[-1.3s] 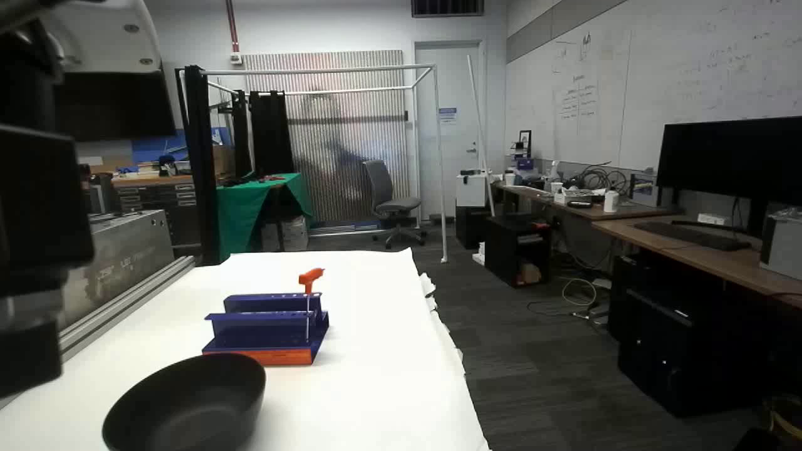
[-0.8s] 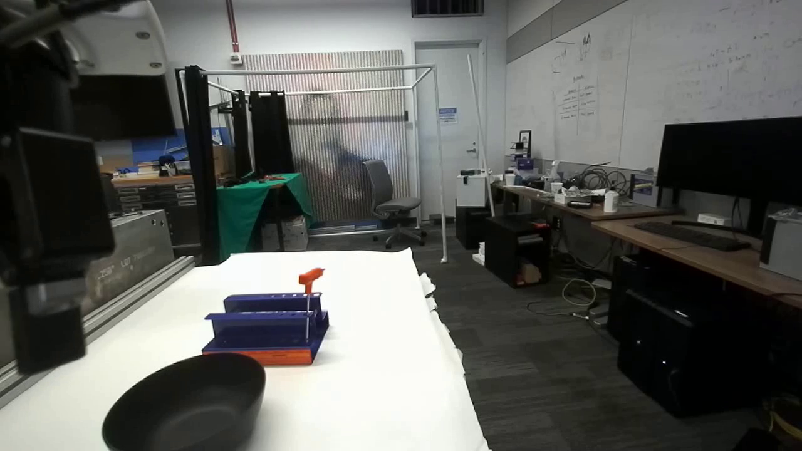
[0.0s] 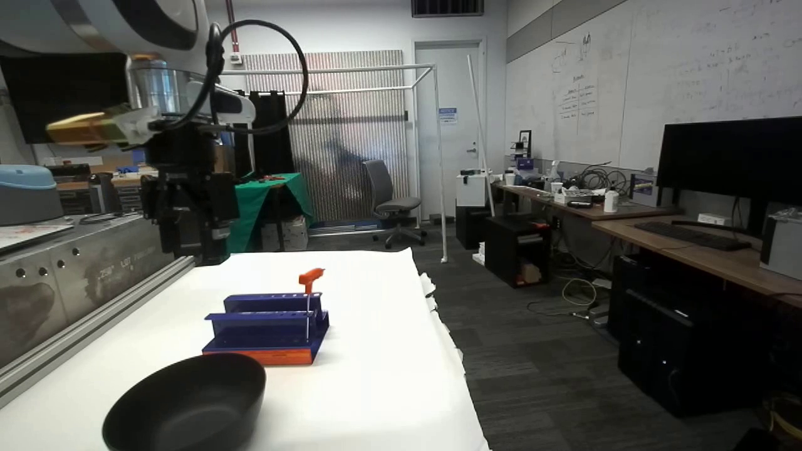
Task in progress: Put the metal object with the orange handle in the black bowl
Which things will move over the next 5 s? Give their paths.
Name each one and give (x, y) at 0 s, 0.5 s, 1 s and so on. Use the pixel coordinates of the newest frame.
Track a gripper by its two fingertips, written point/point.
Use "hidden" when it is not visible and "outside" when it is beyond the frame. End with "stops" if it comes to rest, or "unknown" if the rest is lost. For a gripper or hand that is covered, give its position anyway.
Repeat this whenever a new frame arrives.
orange T-handle hex key: (309, 296) (309, 296) (309, 296) (309, 296) (309, 296) (307, 296) (287, 256) (231, 230) (220, 311) (214, 352) (213, 377)
gripper: (217, 258)/(174, 253) (244, 261)/(209, 255) (283, 271)/(250, 265) (308, 279)/(274, 274) (307, 284)/(289, 282) (303, 288)/(295, 287) (293, 251)/(285, 250) (226, 203)/(219, 202) (218, 290)/(213, 287) (219, 327)/(215, 324) (216, 352)/(212, 348)

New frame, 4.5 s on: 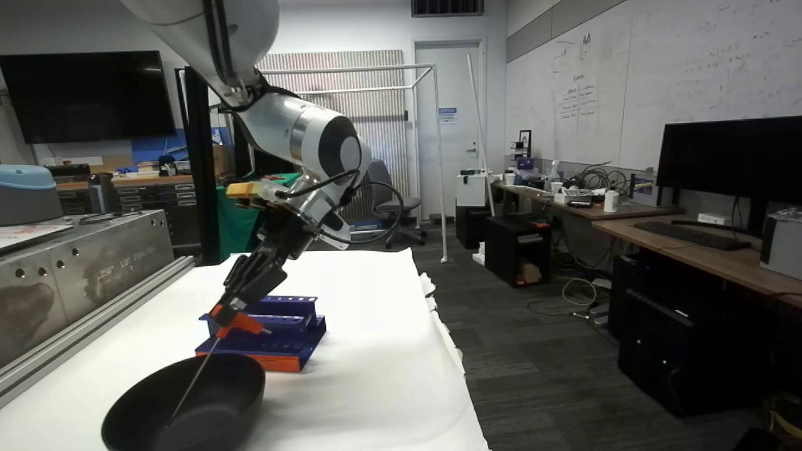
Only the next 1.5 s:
orange T-handle hex key: (214, 351) (213, 375) (217, 380) (234, 380)
gripper: (219, 326)/(215, 322) (216, 350)/(212, 347) (216, 354)/(211, 350) (225, 360)/(208, 347)

